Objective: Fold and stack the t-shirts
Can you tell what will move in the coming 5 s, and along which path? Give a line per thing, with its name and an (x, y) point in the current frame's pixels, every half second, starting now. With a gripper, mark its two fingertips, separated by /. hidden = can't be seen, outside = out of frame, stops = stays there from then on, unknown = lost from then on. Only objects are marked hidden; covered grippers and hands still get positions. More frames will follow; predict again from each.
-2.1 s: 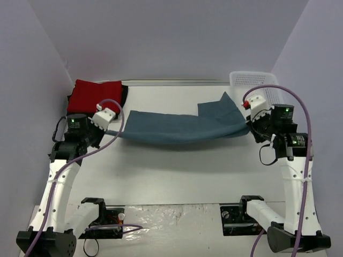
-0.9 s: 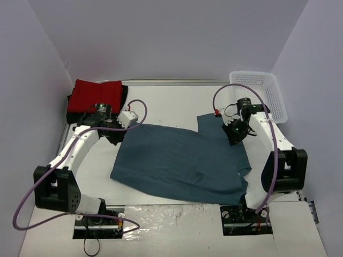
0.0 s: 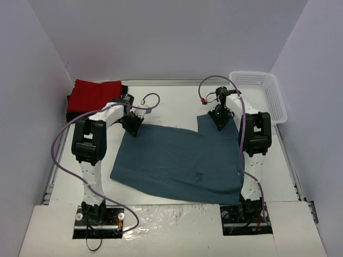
teal t-shirt: (185, 160) (186, 155) (187, 148) (187, 142) stops
left gripper: (136, 135)/(134, 137) (136, 130)/(134, 131) (134, 123)/(132, 124) (132, 117)/(130, 119) (129, 121)/(124, 131) (129, 127)/(121, 146) (129, 140)/(120, 158) (127, 147)/(117, 164) (126, 153)/(115, 168) (127, 151)/(115, 166) (124, 154)/(116, 162)
right gripper: (216, 125)/(220, 131) (214, 116)/(217, 120) (212, 108)/(215, 110) (209, 100)/(213, 104) (206, 106)/(215, 117) (209, 118)/(221, 137) (214, 127)/(223, 146) stops

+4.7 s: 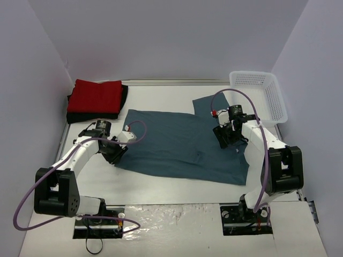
left gripper: (128, 148)/(114, 164) (121, 158)/(117, 161) (120, 159)/(116, 162) (118, 163)/(115, 166) (118, 160)/(114, 165) (120, 147)/(112, 155) (121, 134)/(111, 146) (132, 112)/(122, 127) (137, 100)/(129, 115) (138, 97)/(131, 112) (136, 101)/(131, 112)
right gripper: (213, 129)/(222, 148) (213, 129)/(222, 148) (213, 129)/(222, 149) (213, 130)/(222, 149) (213, 127)/(222, 146) (213, 120)/(223, 140) (212, 114)/(223, 133) (206, 104)/(216, 122) (203, 107)/(212, 125) (202, 110)/(212, 128) (202, 111)/(212, 129)

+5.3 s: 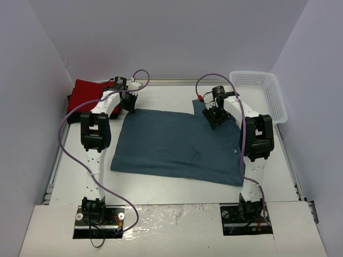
left gripper: (134, 110)/(131, 112) (126, 112)/(123, 114) (122, 120)/(119, 121) (120, 120)/(117, 121) (120, 119)/(117, 120) (120, 120)/(117, 121) (121, 121)/(118, 122) (122, 122)/(119, 123) (123, 116)/(121, 118) (123, 114)/(121, 115) (121, 118)/(118, 120)
right gripper: (203, 111)/(213, 129) (203, 93)/(212, 110) (201, 88)/(208, 105) (199, 84)/(204, 101) (202, 81)/(205, 99) (206, 79)/(205, 96) (208, 82)/(206, 95) (210, 93)/(209, 96) (211, 93)/(210, 96) (216, 87)/(214, 90) (221, 93)/(220, 96)

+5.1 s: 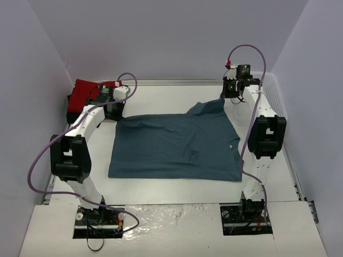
teal t-shirt: (179, 145) (178, 145) (178, 148) (178, 152) (177, 155) stops
left gripper: (121, 119)/(118, 121) (117, 123)/(115, 125) (116, 129)/(113, 132) (115, 134)/(113, 137) (115, 138)/(112, 142) (120, 138)/(111, 150) (122, 138)/(111, 153) stops
right gripper: (222, 95)/(222, 98) (230, 100)/(229, 103) (233, 105)/(233, 108) (235, 119)/(236, 122) (237, 128)/(238, 131) (232, 124)/(237, 140) (225, 120)/(232, 143) (211, 119)/(218, 141) (205, 118)/(212, 140) (204, 121)/(211, 142) (200, 127)/(209, 147)

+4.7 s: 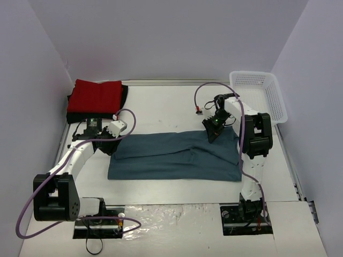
teal t-shirt: (177, 156) (177, 156) (177, 156) (177, 156) (177, 156) (177, 156) (177, 153) (170, 143) (165, 136) stops
left gripper: (121, 141)/(111, 156) (121, 140)/(111, 155) (120, 140)/(110, 155) (120, 139)/(110, 155) (123, 142)/(112, 156) (128, 143)/(116, 156) (127, 139)/(115, 153) (122, 137)/(109, 152) (118, 136)/(106, 153) (117, 138)/(106, 156) (105, 134)/(97, 154)
right gripper: (203, 122)/(211, 143) (198, 129)/(207, 149) (193, 137)/(204, 156) (188, 144)/(201, 163) (193, 142)/(206, 161) (208, 146)/(216, 157) (214, 147)/(217, 151) (205, 124)/(207, 128) (192, 107)/(196, 111) (182, 107)/(187, 112) (165, 125)/(171, 129)

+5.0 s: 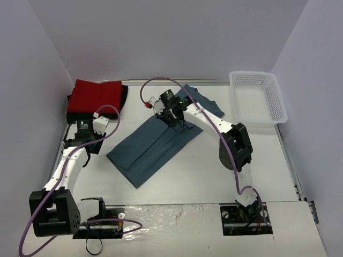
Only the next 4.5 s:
teal t-shirt: (165, 135) (165, 135) (165, 136) (170, 138) (178, 142) (184, 145) (184, 145) (184, 143) (184, 136) (183, 130)
left gripper: (106, 134)/(98, 154) (96, 134)/(91, 155) (95, 135)/(91, 155) (96, 135)/(92, 155) (97, 135)/(93, 155) (99, 136)/(95, 156) (100, 136)/(96, 156) (100, 135)/(96, 155) (99, 130)/(94, 150) (98, 126)/(93, 146)
right gripper: (167, 123)/(173, 127) (140, 148)/(147, 151) (145, 157)/(150, 160) (157, 164)/(161, 166) (173, 169)/(178, 172) (188, 162)/(192, 166) (198, 125)/(201, 129) (200, 126)/(203, 129) (197, 117)/(200, 120) (194, 108)/(197, 111)

